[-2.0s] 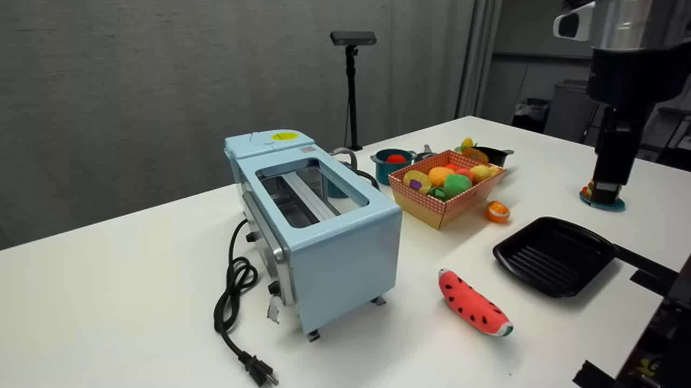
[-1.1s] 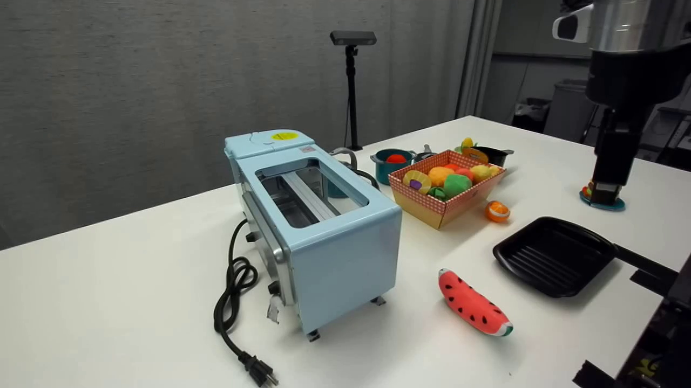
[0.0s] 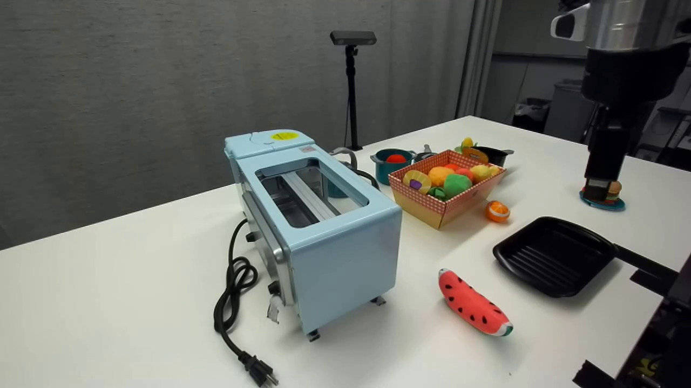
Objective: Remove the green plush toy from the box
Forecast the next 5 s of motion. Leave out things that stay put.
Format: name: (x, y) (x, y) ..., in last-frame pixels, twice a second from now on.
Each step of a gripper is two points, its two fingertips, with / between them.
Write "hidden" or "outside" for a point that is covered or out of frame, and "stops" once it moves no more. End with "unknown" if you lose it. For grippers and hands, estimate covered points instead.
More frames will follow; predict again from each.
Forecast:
gripper: (603, 160)/(594, 196) (560, 148)/(545, 177) (538, 151)/(514, 175) (527, 156)/(494, 175) (512, 152)/(476, 164) (501, 147)/(463, 155) (489, 141)/(452, 147) (488, 143)/(451, 149) (489, 148)/(453, 154) (487, 148)/(452, 153) (480, 153)/(445, 159)

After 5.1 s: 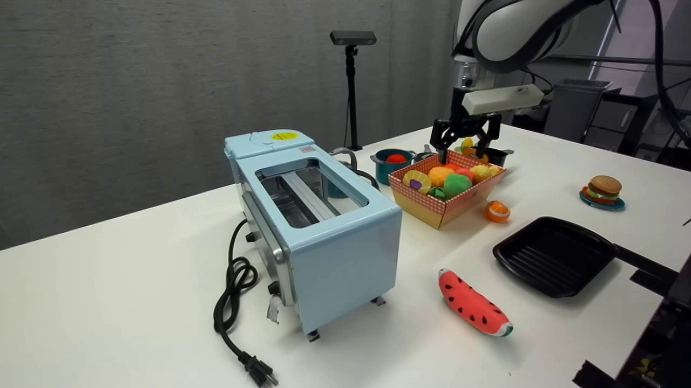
gripper: (478, 157)/(444, 163) (472, 165)/(439, 171) (473, 167)/(441, 172) (481, 181)/(449, 187) (480, 184)/(449, 192) (470, 179)/(440, 187) (460, 167)/(430, 175) (457, 175)/(428, 183) (455, 180)/(430, 188) (448, 185)/(440, 188) (445, 186)/(443, 186)

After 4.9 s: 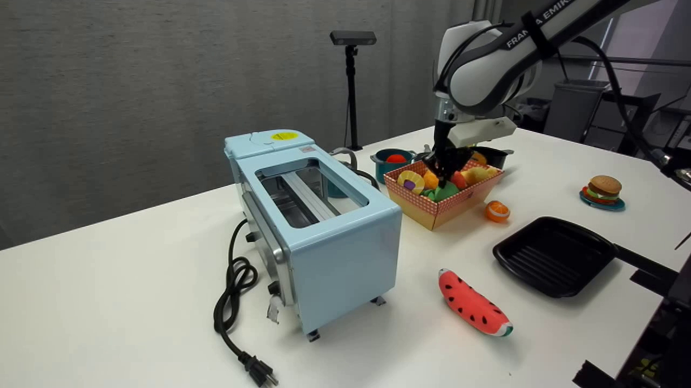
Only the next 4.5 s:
green plush toy: (446, 192) (446, 183) (458, 171) (475, 176) (491, 181) (501, 188) (514, 184) (526, 175) (494, 198) (458, 223)
gripper: (445, 186)/(443, 187) (444, 171)/(442, 172) (456, 160)/(454, 160) (474, 164)/(472, 164) (489, 167)/(487, 168) (499, 176)/(492, 178) (511, 170)/(485, 178) (527, 157)/(493, 168) stops

